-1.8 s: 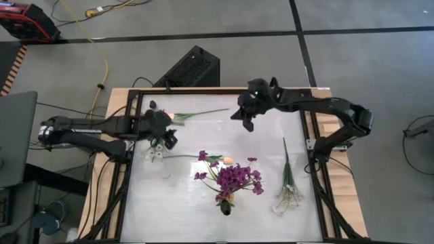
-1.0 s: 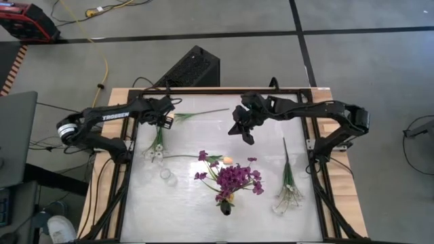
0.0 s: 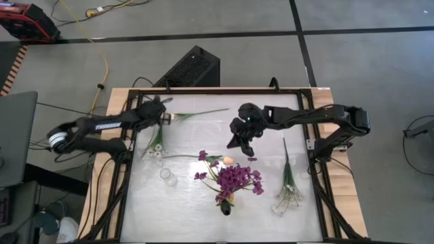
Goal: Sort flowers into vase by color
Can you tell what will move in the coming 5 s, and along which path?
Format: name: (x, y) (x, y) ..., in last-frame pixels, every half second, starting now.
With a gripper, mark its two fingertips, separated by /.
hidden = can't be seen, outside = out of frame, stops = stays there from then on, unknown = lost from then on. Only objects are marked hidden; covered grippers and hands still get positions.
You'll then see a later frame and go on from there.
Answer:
black tulip: (153, 123) (160, 91) (182, 106) (178, 130) (183, 167) (195, 183) (205, 184) (209, 183) (214, 183) (219, 185) (224, 186)
robot's left gripper: (158, 114)/(158, 114) (164, 95)/(164, 95) (192, 111)/(192, 111) (179, 132)/(179, 132) (179, 181)/(179, 181) (201, 197)/(201, 197) (211, 193)/(211, 194) (214, 191)/(214, 191) (216, 192)/(216, 192) (220, 191)/(220, 191) (224, 191)/(224, 191)
robot's right gripper: (228, 148)/(228, 148) (230, 172)/(230, 171) (245, 159)/(245, 159) (259, 166)/(259, 165) (257, 181)/(257, 180) (252, 186)/(252, 186) (248, 191)/(248, 191) (242, 197)/(242, 196) (233, 196)/(233, 195) stops

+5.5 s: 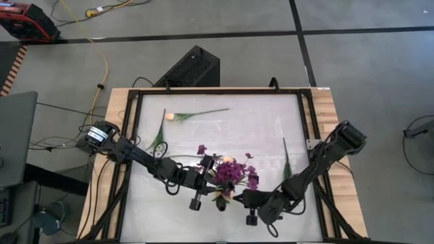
robot's left gripper: (225, 189)/(225, 189) (226, 189)/(226, 189) (227, 185)/(227, 185) (228, 182)/(227, 184) (226, 183)/(225, 190) (218, 177)/(217, 185) (206, 170)/(204, 178) (181, 149)/(181, 157) (172, 134)/(175, 141) (178, 135)/(180, 141) (180, 137)/(181, 143)
robot's right gripper: (234, 198)/(234, 197) (239, 205)/(239, 205) (230, 182)/(230, 182) (229, 180)/(229, 180) (229, 179)/(229, 179) (229, 180)/(229, 179) (229, 179)/(229, 179) (229, 180)/(229, 179) (237, 168)/(237, 167) (257, 111)/(258, 111) (290, 136)/(291, 136)

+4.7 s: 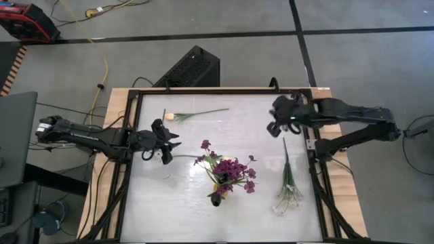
white flower bunch: (288, 184) (288, 184) (288, 184) (289, 184) (289, 184) (279, 168) (263, 118) (265, 81) (236, 85) (224, 91) (224, 97)
robot's left gripper: (179, 136)/(181, 142) (180, 138)/(182, 144) (181, 139)/(182, 145) (181, 139)/(182, 145) (181, 139)/(182, 145) (185, 139)/(186, 145) (188, 136)/(189, 143) (191, 126)/(192, 133) (199, 115)/(200, 122) (201, 109)/(202, 116) (205, 112)/(206, 119)
robot's right gripper: (269, 113)/(269, 113) (294, 148)/(294, 148) (299, 152)/(298, 152) (294, 159)/(288, 157) (291, 166)/(287, 165) (287, 162)/(286, 161) (267, 115)/(267, 114) (236, 97)/(236, 97) (209, 104)/(209, 104) (205, 110)/(205, 110) (205, 115)/(205, 115)

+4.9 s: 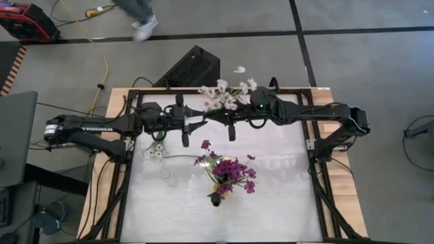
white flower bunch: (224, 97) (223, 96) (223, 97) (193, 88) (173, 124) (159, 154) (173, 160) (183, 164) (177, 162) stops
robot's left gripper: (205, 113)/(207, 120) (205, 113)/(206, 120) (205, 117)/(205, 118) (190, 118)/(190, 118) (158, 163)/(158, 163) (163, 171)/(163, 171) (167, 171)/(167, 171) (169, 166)/(167, 171) (165, 160)/(164, 165) (158, 146)/(159, 151) (157, 131)/(160, 135)
robot's right gripper: (205, 115)/(205, 115) (205, 115)/(205, 115) (205, 117)/(205, 115) (216, 126)/(215, 114) (225, 150)/(222, 138) (220, 157)/(217, 144) (220, 157)/(217, 145) (221, 159)/(218, 147) (223, 165)/(219, 153) (224, 166)/(220, 154) (225, 168)/(220, 156)

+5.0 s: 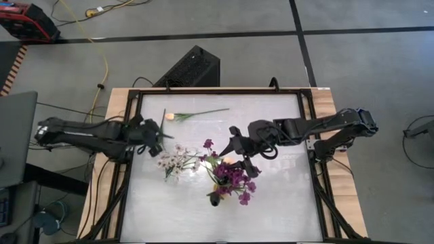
white flower bunch: (157, 142) (157, 142) (157, 142) (157, 142) (159, 141) (163, 140) (167, 132) (161, 108) (129, 103) (115, 128) (126, 143)
robot's left gripper: (157, 131)/(160, 135) (155, 117)/(157, 121) (156, 122)/(153, 126) (162, 126)/(158, 129) (160, 129)/(156, 131) (158, 131)/(158, 131) (159, 126)/(159, 126) (162, 111)/(162, 111) (153, 119)/(153, 119) (127, 146)/(127, 146) (144, 163)/(144, 163)
robot's right gripper: (225, 168)/(220, 156) (228, 170)/(224, 158) (243, 179)/(238, 167) (244, 173)/(240, 162) (242, 170)/(239, 158) (241, 168)/(238, 157) (241, 168)/(238, 156) (240, 166)/(238, 155) (240, 164)/(238, 153) stops

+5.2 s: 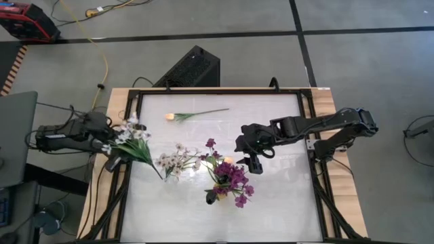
white flower bunch: (133, 144) (142, 146) (145, 149) (151, 149) (158, 148) (159, 150) (160, 153) stops
robot's left gripper: (148, 161)/(148, 161) (153, 160)/(153, 160) (155, 163)/(155, 163) (157, 159)/(154, 164) (151, 165)/(147, 171) (139, 157)/(134, 163) (169, 105)/(172, 114) (187, 79)/(191, 85) (198, 100)/(200, 106) (195, 107)/(196, 113) (193, 113)/(194, 115)
robot's right gripper: (237, 163)/(236, 152) (237, 163)/(235, 152) (237, 163)/(235, 152) (237, 163)/(236, 152) (237, 162)/(235, 151) (237, 162)/(235, 151) (236, 162)/(234, 151) (241, 167)/(239, 156) (244, 174)/(241, 162) stops

